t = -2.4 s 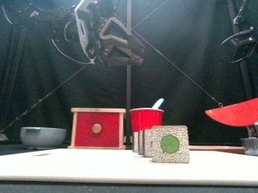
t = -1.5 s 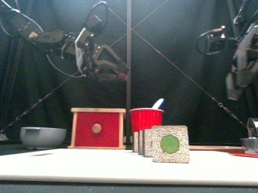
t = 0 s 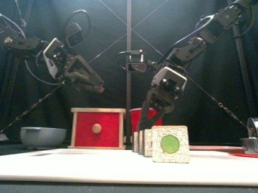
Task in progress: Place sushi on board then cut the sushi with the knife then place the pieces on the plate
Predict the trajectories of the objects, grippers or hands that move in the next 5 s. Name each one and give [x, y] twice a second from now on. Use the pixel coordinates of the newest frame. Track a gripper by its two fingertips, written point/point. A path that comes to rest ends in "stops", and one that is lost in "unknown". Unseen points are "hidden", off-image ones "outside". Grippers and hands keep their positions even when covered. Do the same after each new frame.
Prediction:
sushi piece with red centre: [143, 142] [159, 125] [168, 116] hidden [185, 142] stops
sushi piece with green centre: [150, 142] [150, 142] [150, 142] [150, 142] [150, 142] [150, 142] [150, 142] [147, 142] [179, 121] [187, 129] [195, 138]
robot's left gripper: [105, 88]/[103, 80] [105, 87]/[103, 80] [105, 92]/[103, 85] [105, 94]/[102, 87] stops
robot's right gripper: [140, 127]/[138, 129] [147, 131]/[146, 132] [173, 114]/[173, 116] [177, 135]/[179, 135] [169, 114]/[170, 117] [162, 109]/[156, 115] [152, 120]/[148, 124] [147, 133]/[144, 134] [177, 114]/[176, 116] [195, 125]/[197, 126] [197, 133]/[199, 134]

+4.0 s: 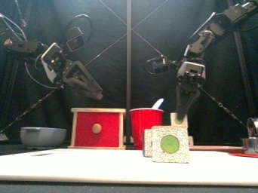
sushi piece with green centre: [179, 121] [187, 129] [195, 138] [201, 144] stops
sushi piece with red centre: [158, 143] [158, 143] [158, 143] [158, 143] [158, 143] [158, 143] [169, 138] [185, 139] [198, 140] stops
robot's right gripper: [177, 114]/[176, 116] [195, 125]/[197, 126] [197, 133]/[199, 134] [179, 102]/[175, 108] [166, 103]/[158, 113] [157, 124]/[151, 131] [164, 109]/[161, 115] [190, 116]/[192, 118] [195, 137]/[198, 137] [184, 109]/[185, 113] [183, 70]/[174, 90]

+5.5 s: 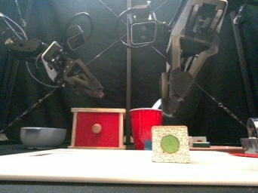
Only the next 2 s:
sushi piece with green centre: [171, 144] [173, 142] [186, 129] [209, 124] [220, 140]
robot's right gripper: [170, 90]/[163, 110] [162, 114]/[156, 131] [174, 124]/[168, 134] [200, 113]/[200, 117] [214, 132]/[216, 133]

